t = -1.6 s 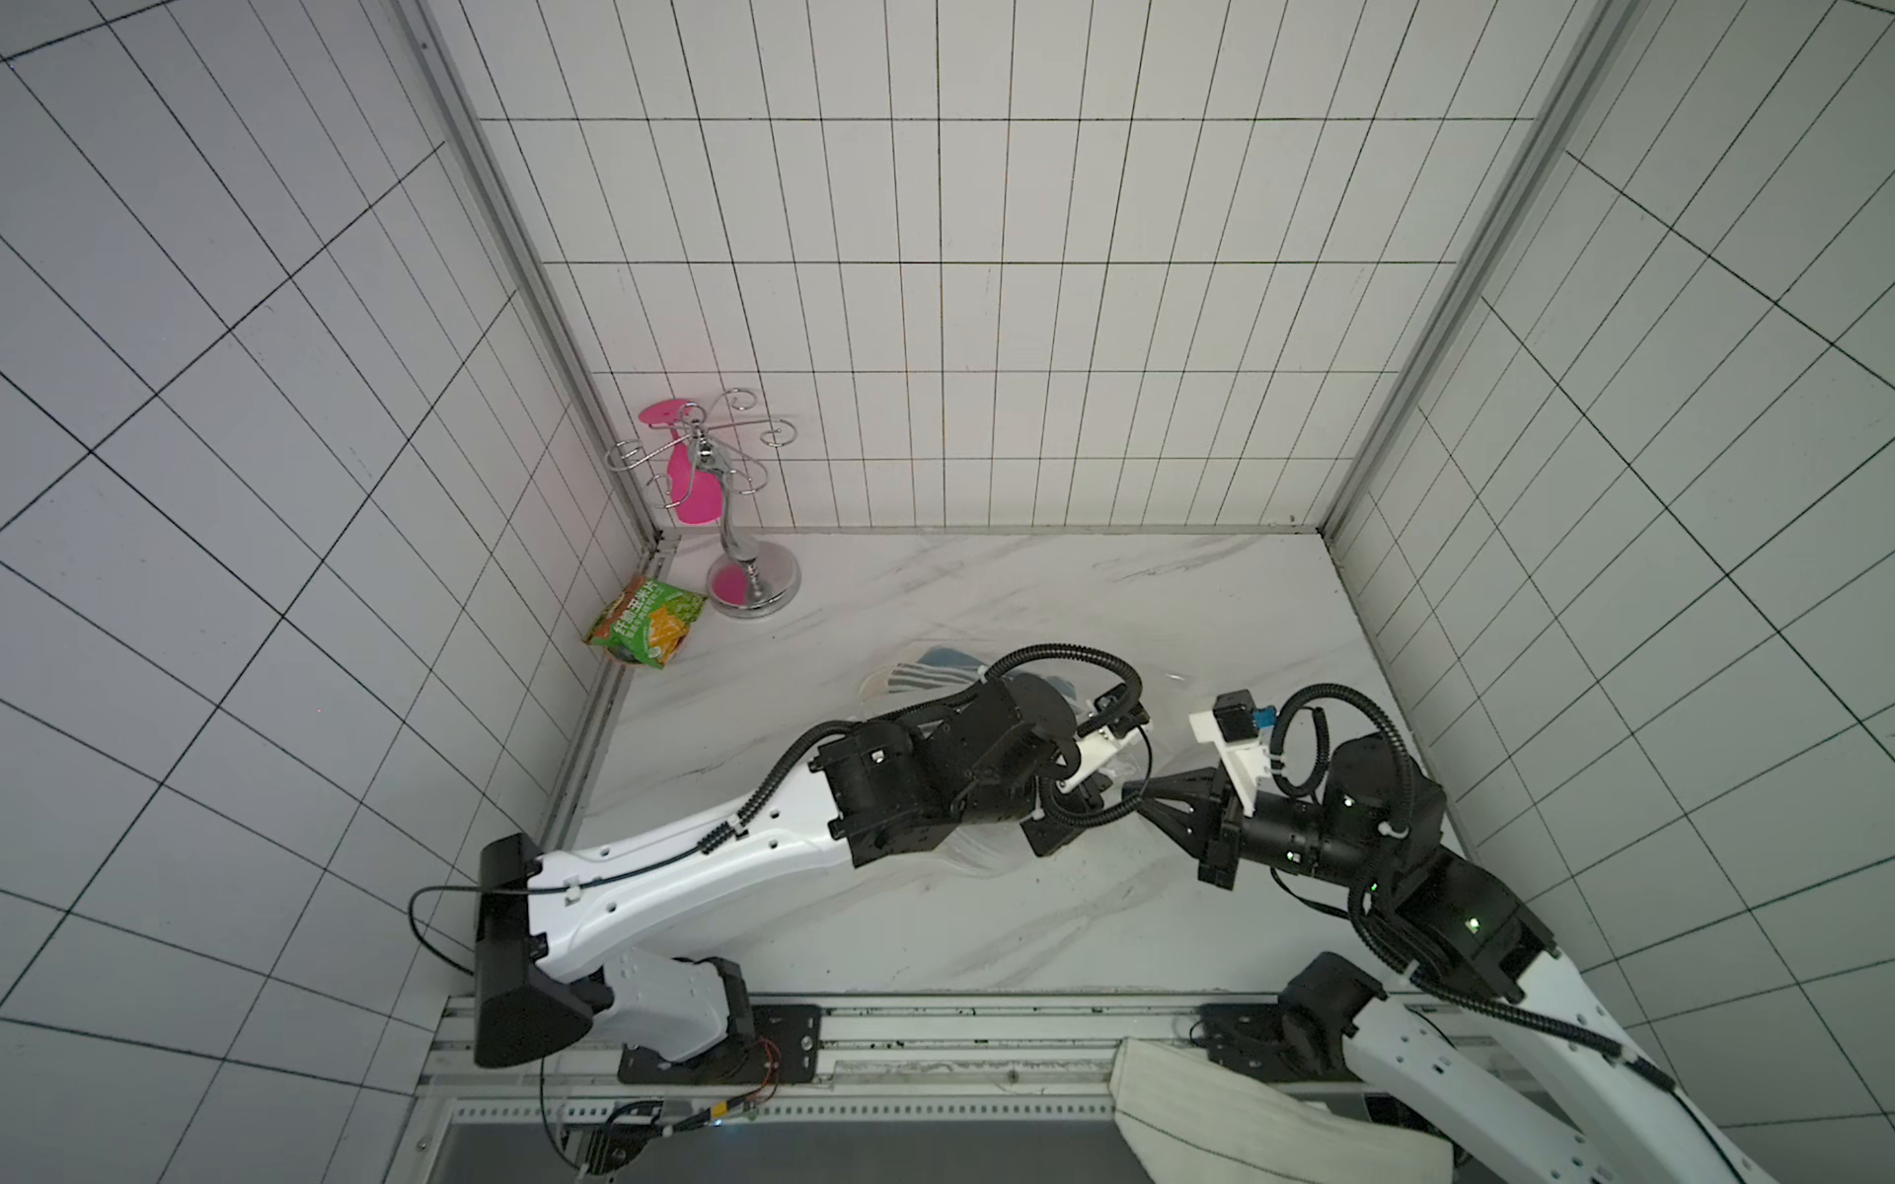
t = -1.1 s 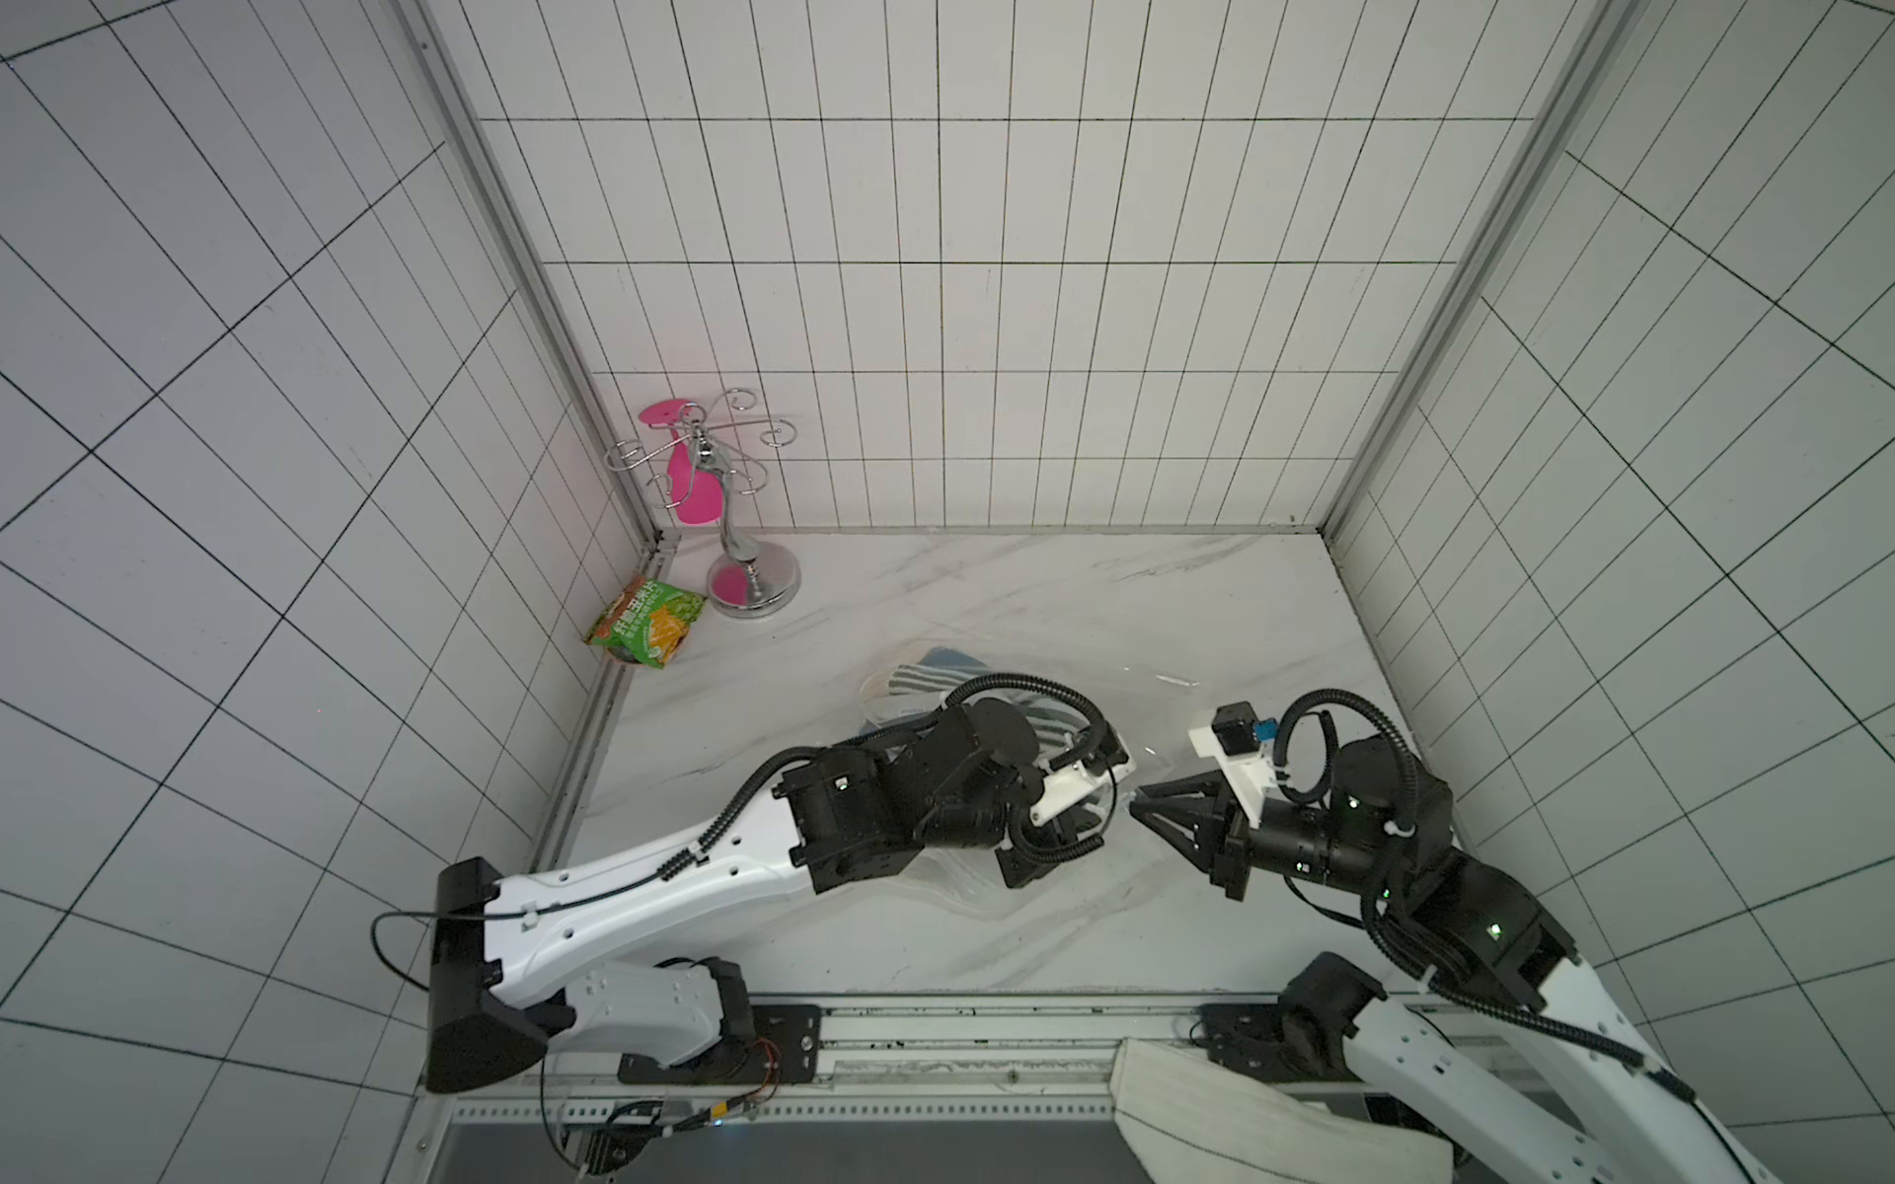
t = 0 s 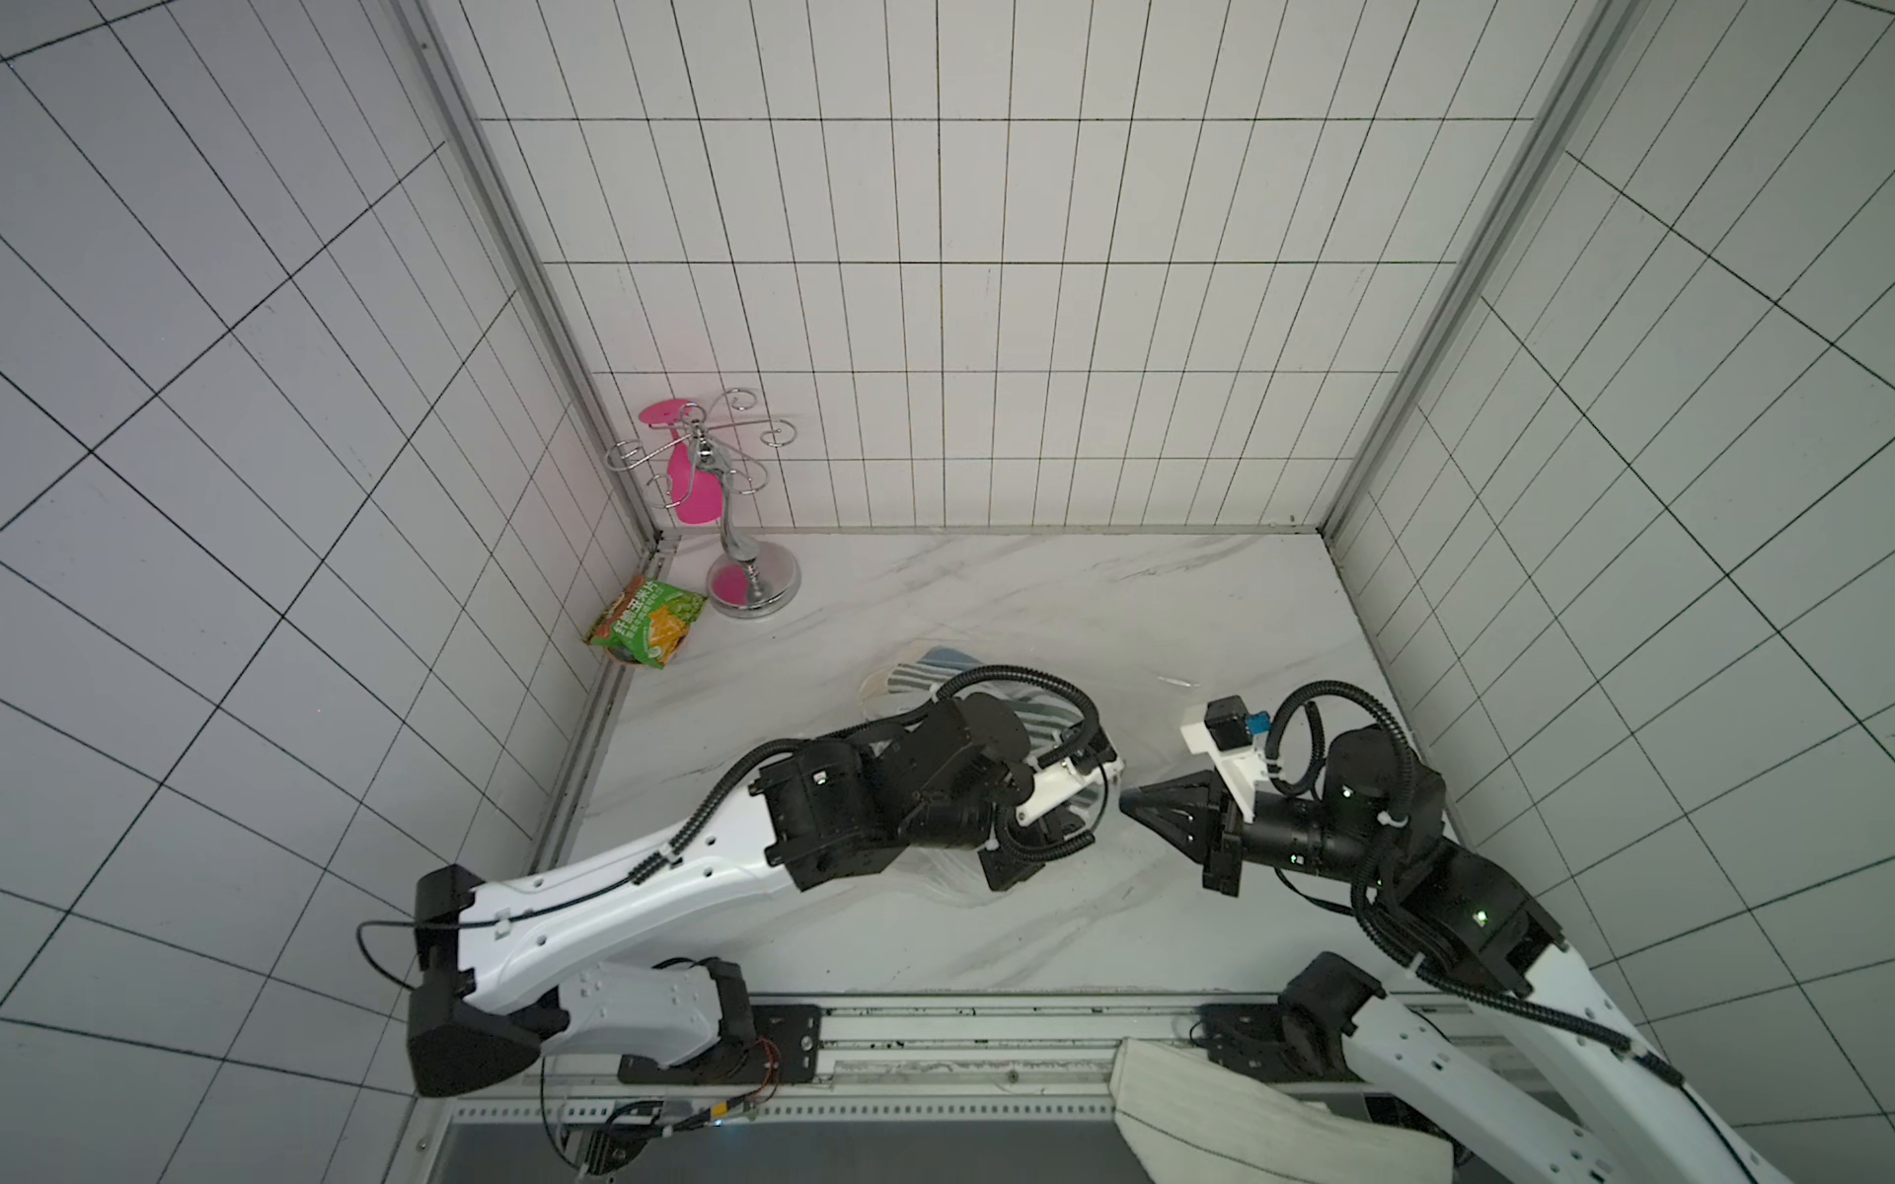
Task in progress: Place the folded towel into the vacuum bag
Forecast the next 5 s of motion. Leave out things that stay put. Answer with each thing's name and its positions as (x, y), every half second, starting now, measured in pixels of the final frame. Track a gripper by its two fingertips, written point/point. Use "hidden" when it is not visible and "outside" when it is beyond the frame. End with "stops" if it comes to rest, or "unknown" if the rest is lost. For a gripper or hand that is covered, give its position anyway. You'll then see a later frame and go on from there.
clear plastic vacuum bag: (1007, 770) (1007, 774) (1007, 778) (1003, 788) (999, 799) (995, 811) (995, 811) (998, 814) (1001, 814) (1004, 808) (1011, 799)
blue striped folded towel: (983, 719) (987, 725) (991, 730) (995, 740) (1000, 750) (1004, 761) stops
robot's left gripper: (1073, 815)/(1077, 824) (1066, 811)/(1070, 820) (1075, 816)/(1078, 824) (1061, 824)/(1062, 832) (1077, 835)/(1077, 843) (1079, 836)/(1080, 844) (1082, 837)/(1083, 844) (1086, 844)/(1087, 851) (1092, 849)/(1092, 857) (1105, 837)/(1107, 844) (1118, 854)/(1119, 862)
robot's right gripper: (1120, 802)/(1120, 801) (1121, 799)/(1121, 798) (1119, 812)/(1120, 811) (1123, 835)/(1123, 834) (1109, 850)/(1109, 849) (1102, 844)/(1102, 843) (1103, 844)/(1103, 843) (1105, 848)/(1105, 846) (1108, 849)/(1108, 848) (1117, 833)/(1118, 832) (1126, 831)/(1126, 830)

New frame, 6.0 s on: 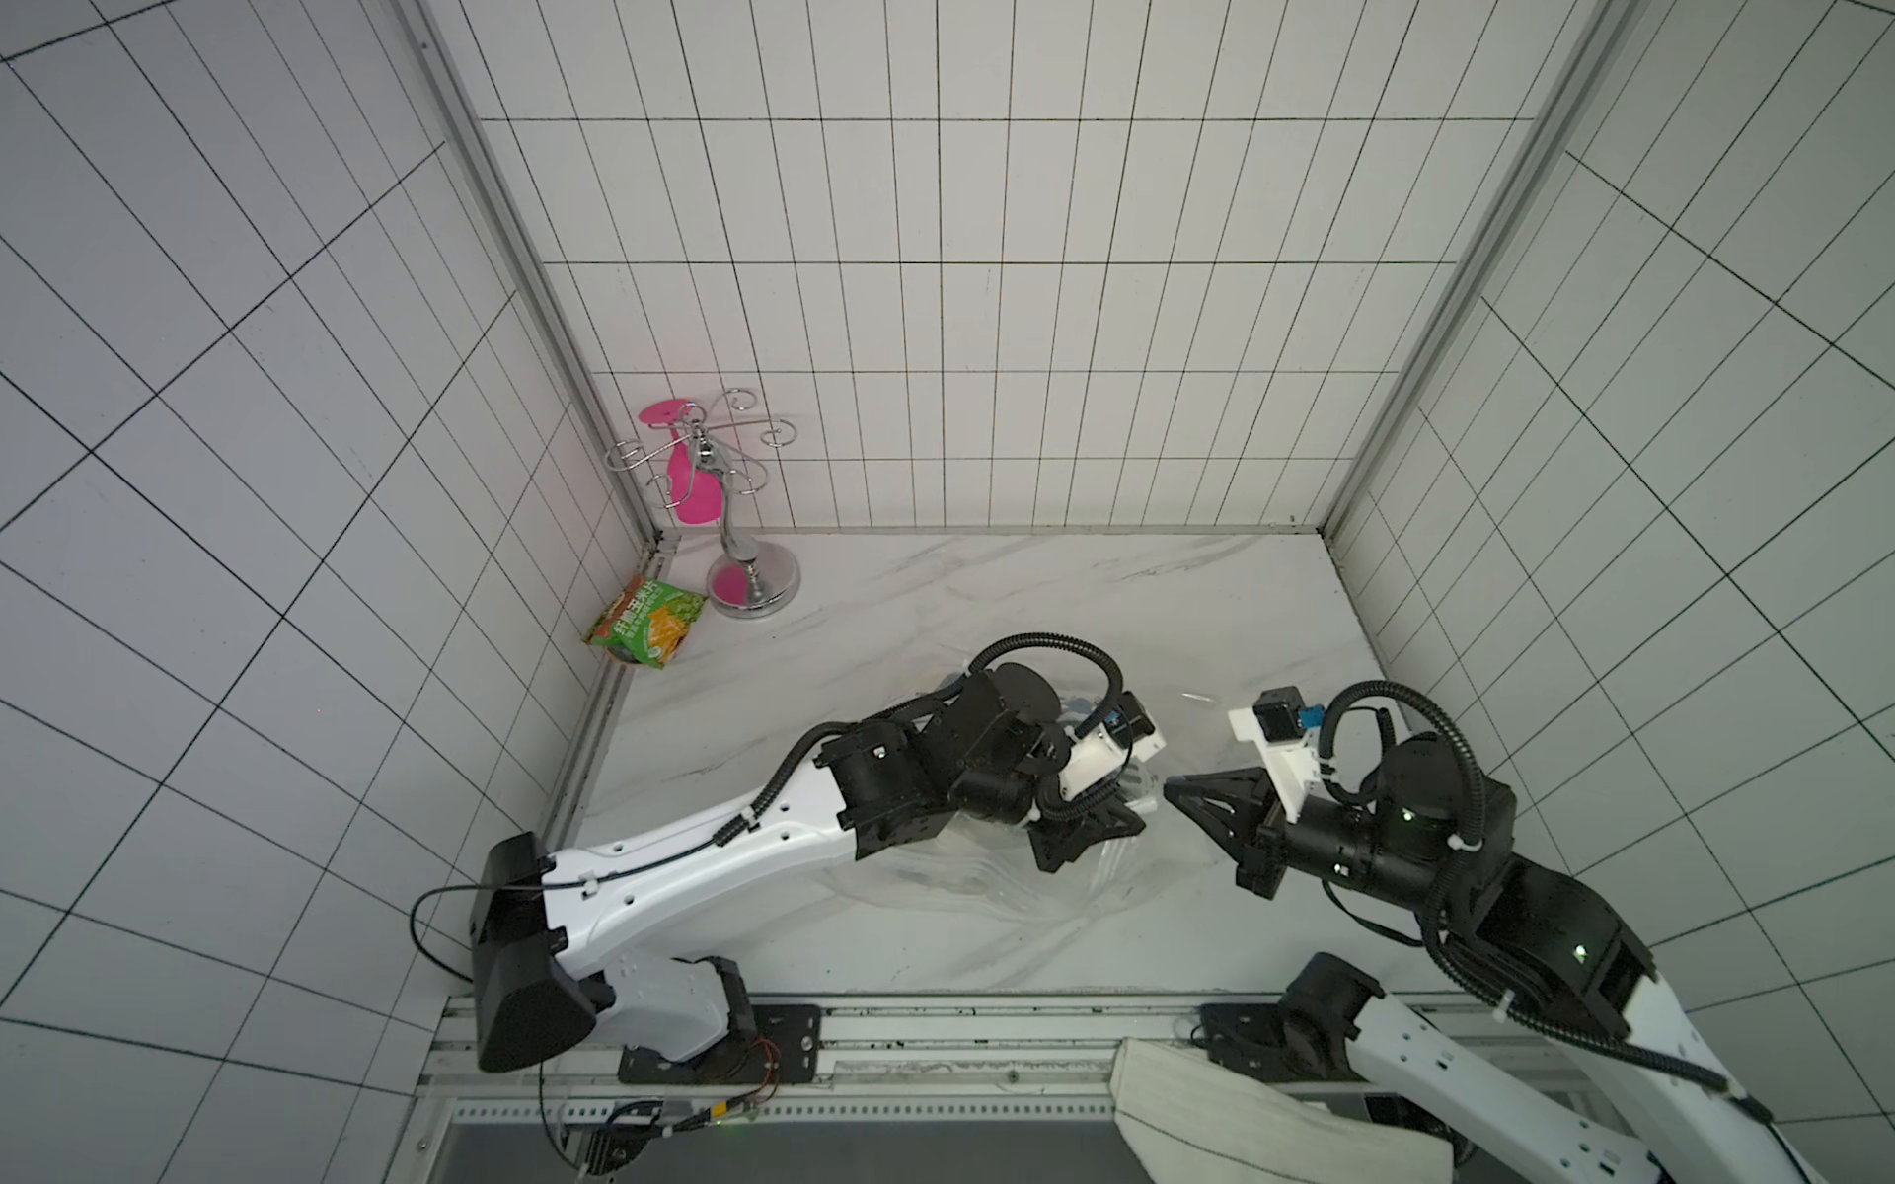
robot's left gripper: (1136, 826)/(1139, 834) (1115, 853)/(1119, 861) (1120, 842)/(1123, 850) (1121, 833)/(1132, 859) (1102, 805)/(1119, 833) (1097, 772)/(1120, 797) (1094, 781)/(1114, 803) (1107, 791)/(1112, 797) (1106, 793)/(1111, 800) (1117, 821)/(1122, 828) (1119, 838)/(1123, 845)
robot's right gripper: (1167, 782)/(1167, 781) (1170, 743)/(1171, 742) (1161, 736)/(1161, 735) (1170, 733)/(1171, 733) (1170, 726)/(1170, 726) (1169, 722)/(1170, 721) (1168, 721)/(1169, 720) (1171, 720)/(1172, 720) (1186, 730)/(1187, 730) (1190, 740)/(1191, 739) (1195, 753)/(1196, 753)

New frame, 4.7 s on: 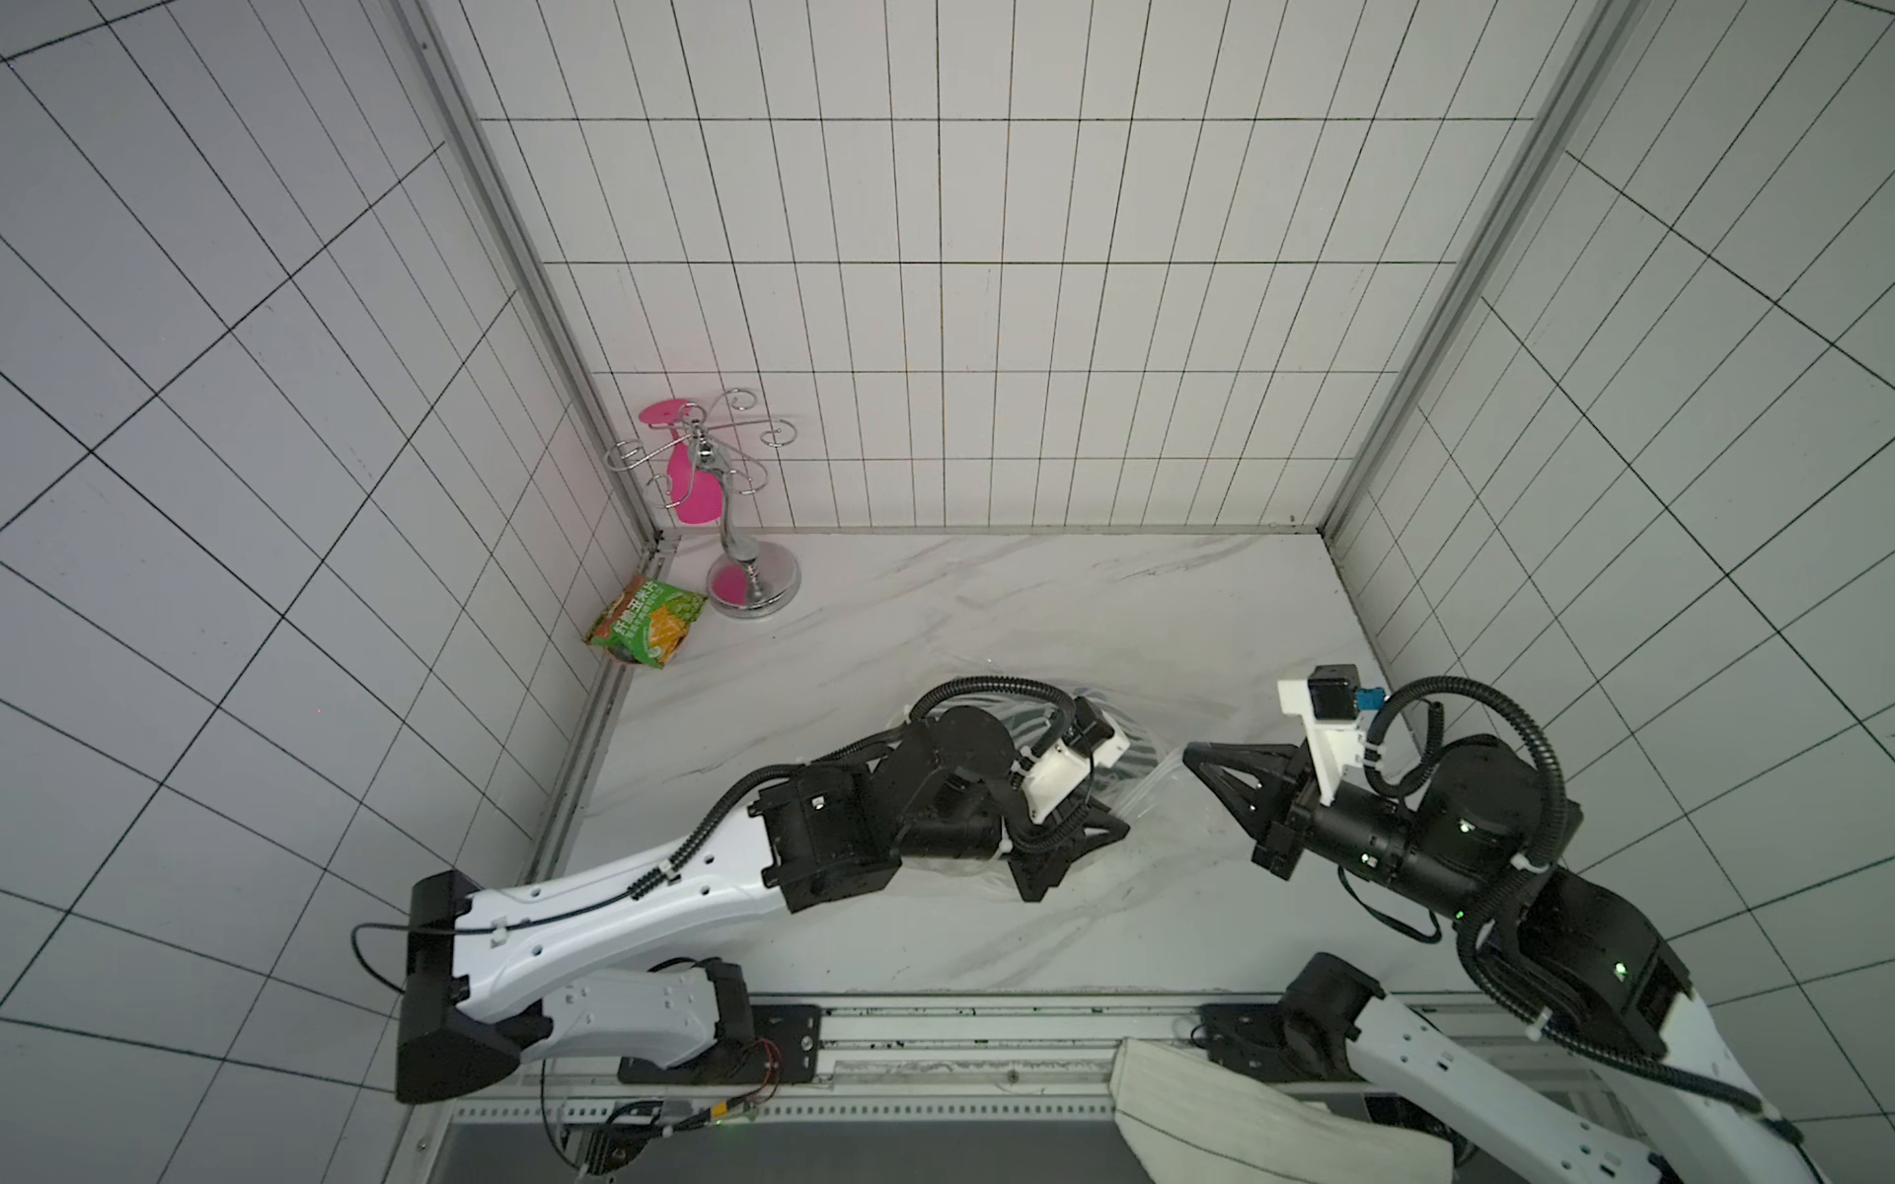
clear plastic vacuum bag: (1024, 784) (1030, 787) (1036, 790) (1043, 784) (1045, 778) (1045, 776) (1052, 773) (1060, 770) (1066, 767) stops
robot's left gripper: (1118, 830)/(1122, 836) (1115, 839)/(1119, 846) (1111, 851)/(1120, 870) (1088, 818)/(1110, 857) (1079, 755)/(1105, 789) (1093, 753)/(1109, 773) (1108, 770)/(1112, 777) (1175, 788)/(1180, 795) (1163, 782)/(1201, 830) (1086, 794)/(1087, 795) (1020, 752)/(1021, 754)
robot's right gripper: (1191, 746)/(1191, 746) (1195, 759)/(1196, 759) (1197, 742)/(1197, 742) (1210, 709)/(1211, 708) (1205, 703)/(1205, 703) (1205, 704)/(1205, 703) (1203, 705)/(1204, 705) (1210, 702)/(1211, 702) (1231, 693)/(1232, 692) (1219, 708)/(1220, 707) (1169, 793)/(1183, 764)

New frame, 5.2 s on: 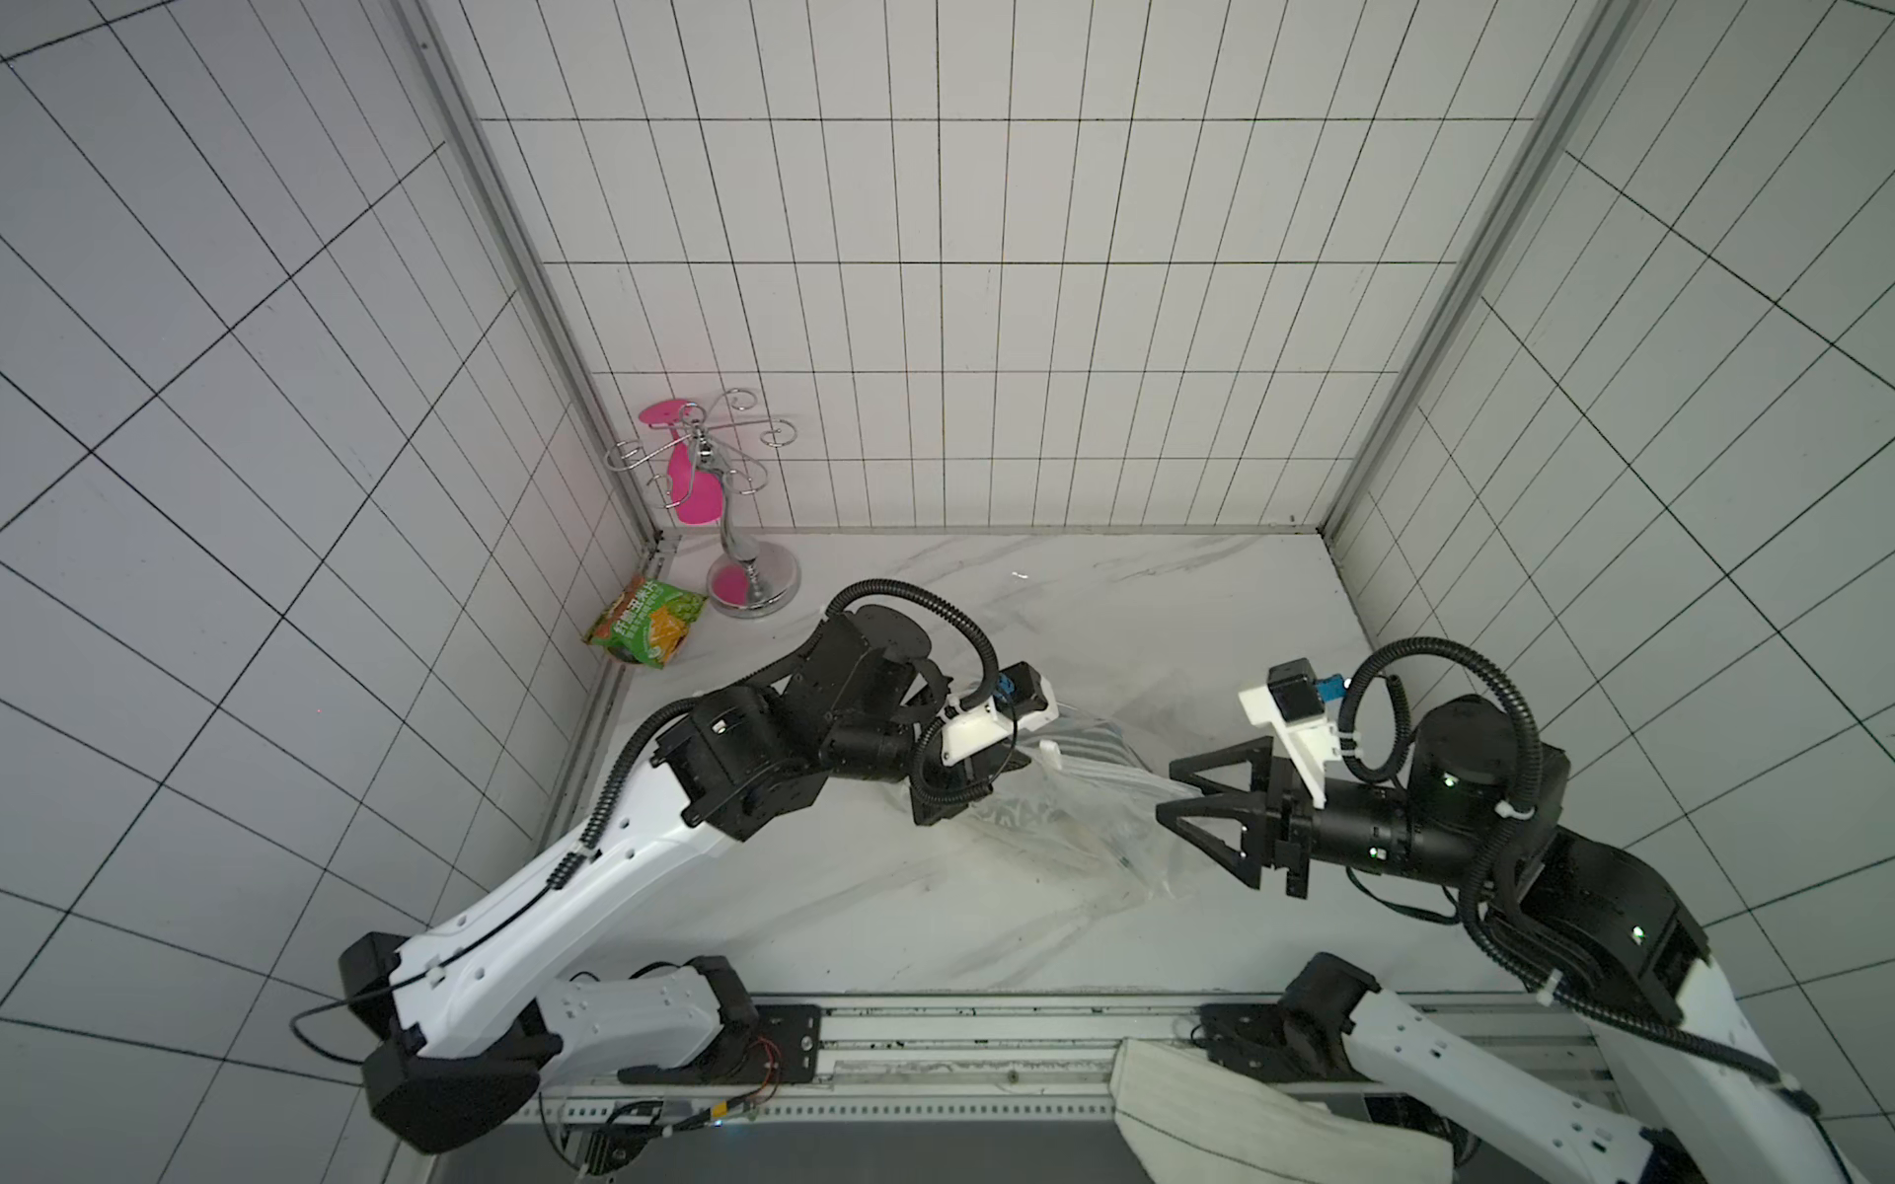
clear plastic vacuum bag: (1057, 752) (1051, 746) (1045, 746) (1043, 748) (1042, 752) (1045, 768) (1055, 785) (1056, 789) (1064, 790) stops
robot's left gripper: (1025, 760)/(1026, 762) (1031, 768)/(1031, 770) (1016, 721)/(1031, 770) (1067, 735)/(1080, 791) (1078, 765)/(1080, 774) (1083, 792)/(1083, 802) (1064, 804)/(1065, 814) (1048, 806)/(1049, 816) (1033, 801)/(1034, 810) (1030, 810)/(1031, 819) (1008, 803)/(1010, 812)
robot's right gripper: (1154, 807)/(1168, 769) (1121, 770)/(1130, 753) (1120, 768)/(1120, 767) (1118, 777)/(1118, 776) (1123, 780)/(1123, 779) (1136, 793)/(1137, 792) (1146, 796)/(1146, 795) (1150, 797)/(1150, 796) (1157, 788)/(1158, 787) (1168, 786)/(1168, 786) (1179, 779)/(1180, 778)

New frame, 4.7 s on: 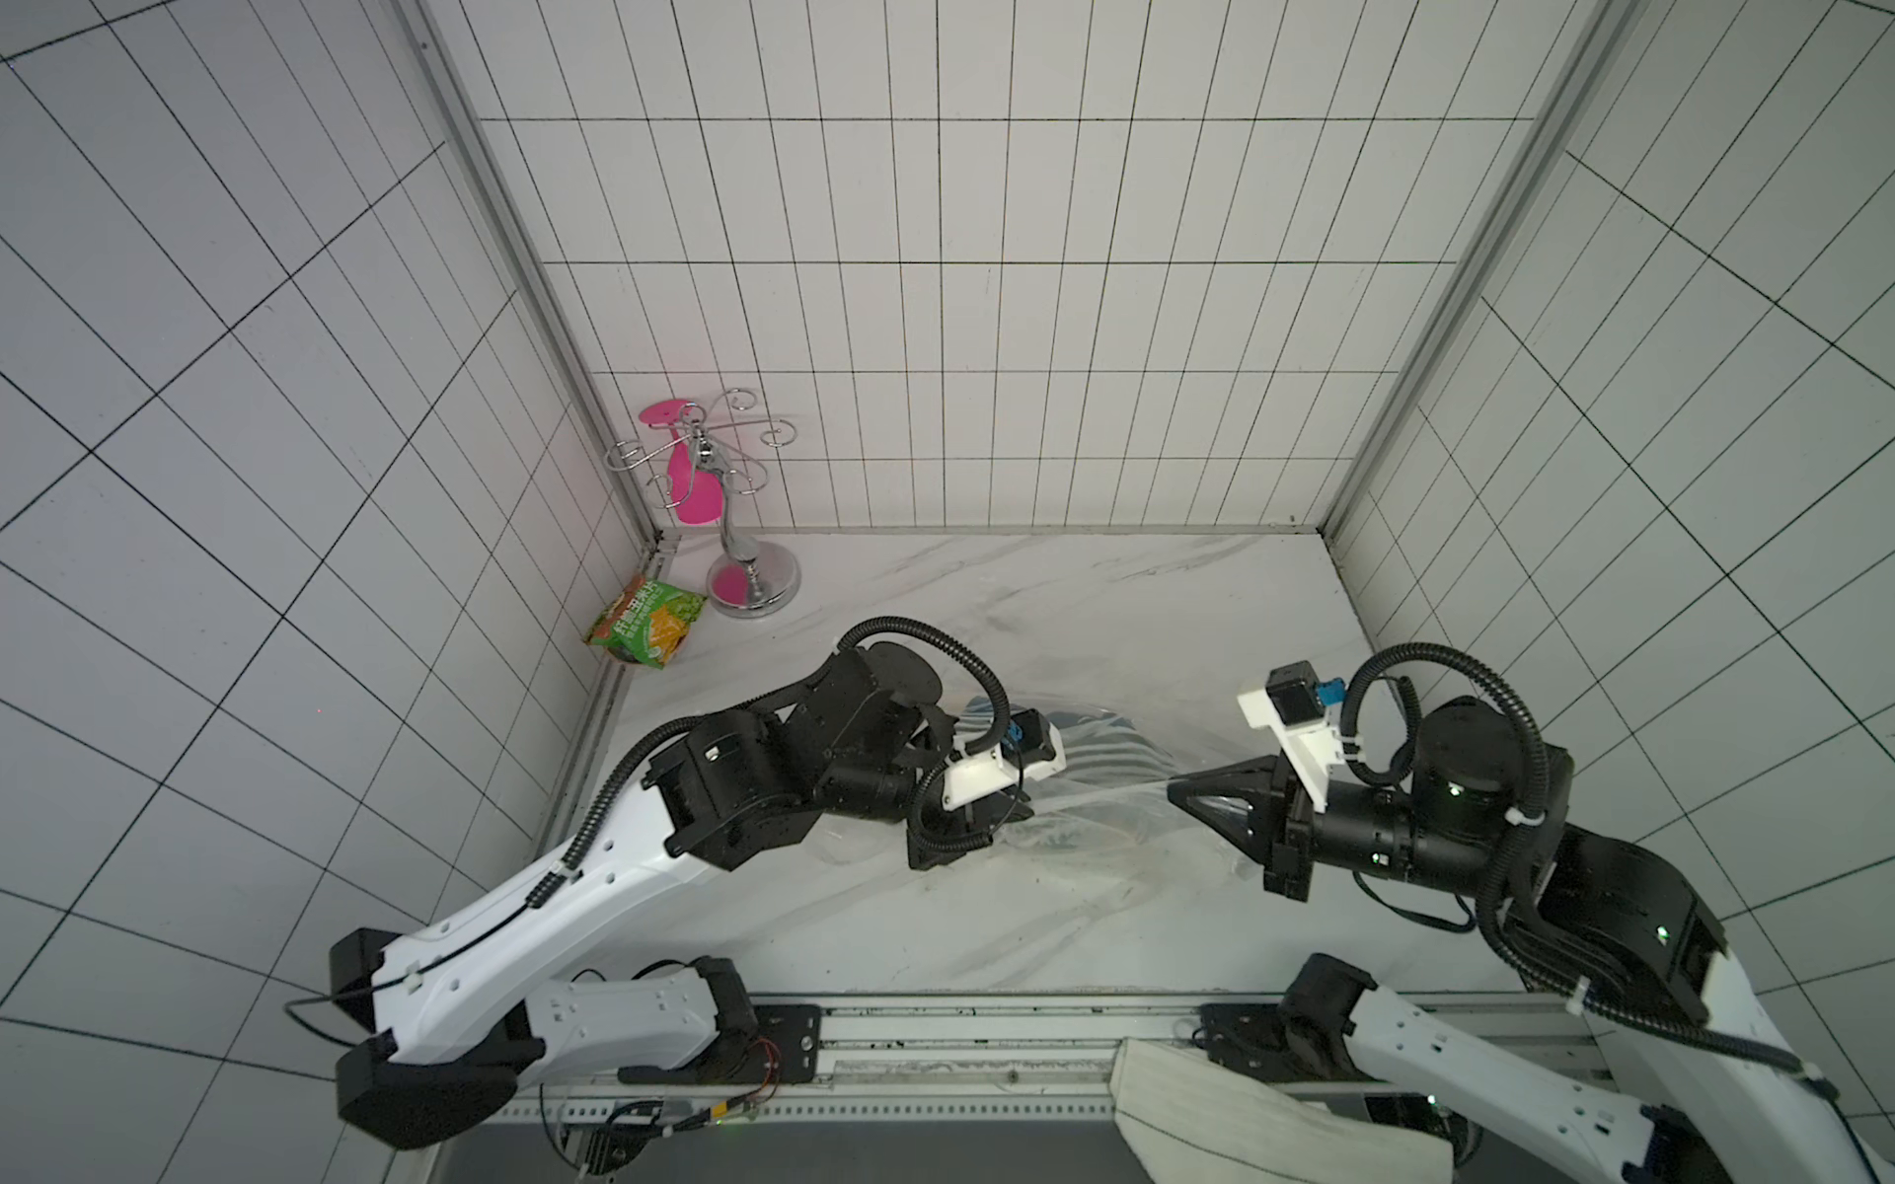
clear plastic vacuum bag: (1072, 790) (1071, 799) (1069, 811) (1069, 812) (1070, 814) (1076, 812) (1082, 812) (1090, 814) (1099, 817) (1101, 824) (1100, 833)
robot's left gripper: (1020, 805)/(1022, 814) (1005, 810)/(1007, 819) (965, 824)/(967, 833) (1004, 813)/(1006, 822) (1005, 806)/(1007, 815) (1025, 785)/(1027, 793) (1025, 775)/(1027, 783) (1009, 786)/(1010, 794) (979, 804)/(981, 813) (966, 817)/(968, 825) (951, 835)/(953, 843)
robot's right gripper: (1175, 784)/(1175, 783) (1168, 779)/(1170, 776) (1146, 770)/(1167, 731) (1052, 826)/(1077, 783) (1059, 819)/(1067, 802) (1087, 778)/(1088, 777) (1105, 781)/(1106, 780) (1134, 784)/(1135, 783) (1149, 783)/(1150, 782) (1159, 784)/(1160, 783) (1073, 831)/(1097, 780)

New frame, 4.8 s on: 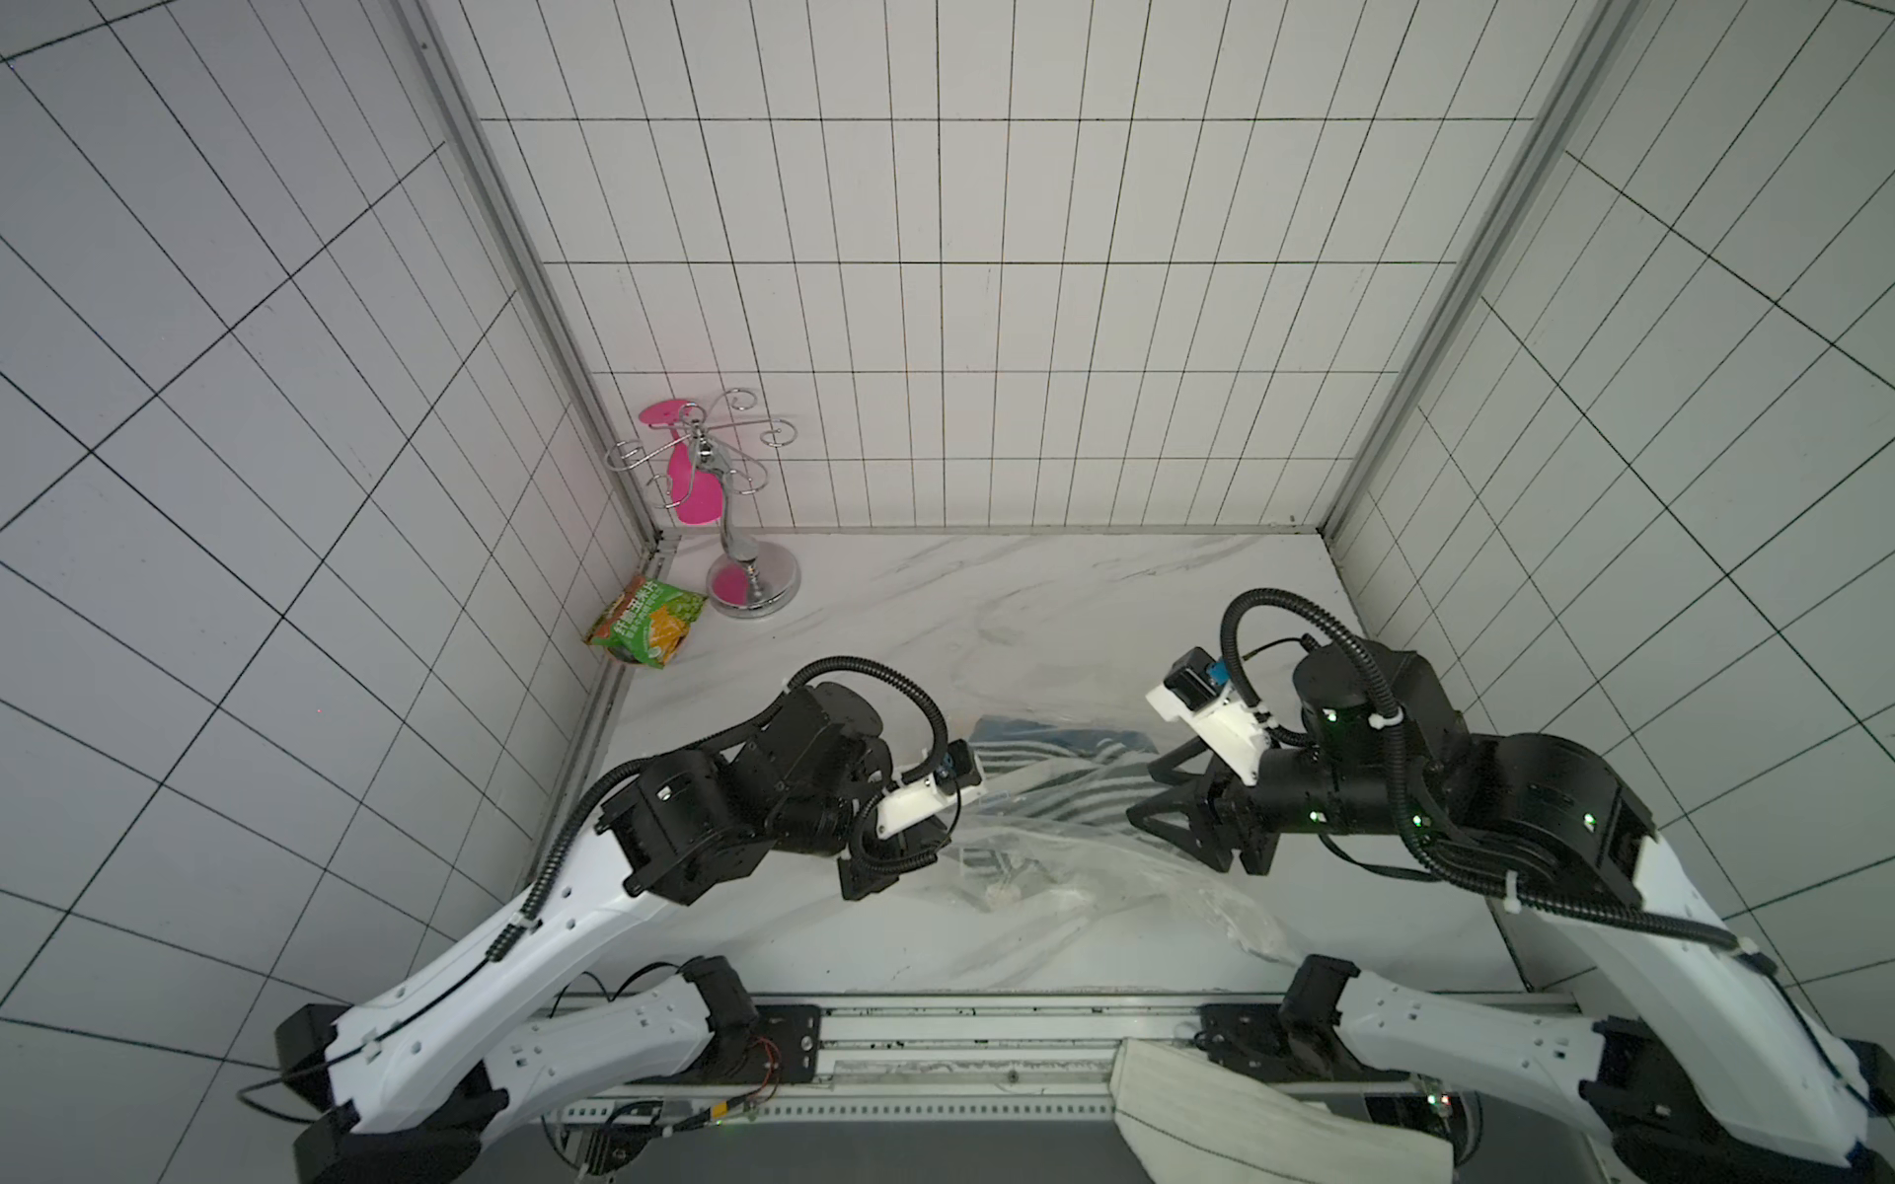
clear plastic vacuum bag: (1099, 832) (1102, 835) (1104, 835) (1123, 826) (1129, 826) (1135, 826) (1140, 826) (1141, 829) (1129, 835) (1061, 790) (1019, 774)
blue striped folded towel: (1090, 796) (1090, 796) (1090, 796) (1099, 796) (1103, 796) (1111, 796) (1117, 796) (1122, 797) (1117, 794) (1044, 754) (995, 725)
robot's left gripper: (942, 832)/(945, 841) (961, 834)/(962, 842) (968, 834)/(970, 842) (998, 804)/(1000, 813) (974, 808)/(976, 816) (943, 813)/(945, 821) (934, 818)/(936, 826) (920, 825)/(924, 840) (915, 804)/(926, 847) (935, 697)/(960, 723) (853, 635)/(888, 645)
robot's right gripper: (1127, 815)/(1149, 774) (1024, 848)/(1050, 798) (1030, 824)/(1031, 823) (1093, 801)/(1093, 800) (1110, 785)/(1110, 784) (1135, 774)/(1135, 773) (1148, 777)/(1149, 776) (1133, 786)/(1141, 774) (1122, 726)/(1153, 725) (1107, 800)/(1149, 809) (987, 718)/(1029, 713)

